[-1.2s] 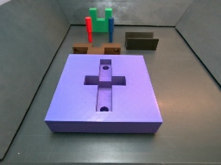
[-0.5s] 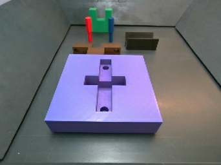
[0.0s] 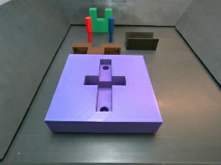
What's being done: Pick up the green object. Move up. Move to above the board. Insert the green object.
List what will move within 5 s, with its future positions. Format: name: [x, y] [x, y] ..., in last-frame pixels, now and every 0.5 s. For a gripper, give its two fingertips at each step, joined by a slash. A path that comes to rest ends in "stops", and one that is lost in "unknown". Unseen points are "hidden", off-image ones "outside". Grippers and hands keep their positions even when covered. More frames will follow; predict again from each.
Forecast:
green U-shaped block: [101, 21] [101, 21] [101, 21] [101, 21] [101, 21] [103, 21] [104, 21] [104, 21] [104, 16] hidden hidden
gripper: [124, 1]/[105, 0] [121, 5]/[102, 4] [120, 10]/[102, 8] [121, 16]/[103, 14] [121, 16]/[103, 14] [116, 16]/[108, 15] [116, 16]/[108, 15] [116, 16]/[108, 15] [116, 16]/[108, 15] outside outside

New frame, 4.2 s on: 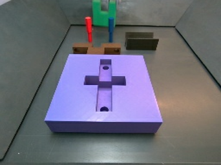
green U-shaped block: [104, 13] hidden hidden hidden hidden hidden [93, 8] [100, 36] [104, 55] [104, 62] [105, 67]
gripper: [116, 8]/[108, 7] outside outside outside outside outside outside [136, 32]/[115, 32] [131, 46]/[113, 46] [129, 55]/[112, 55] [128, 62]/[111, 62]

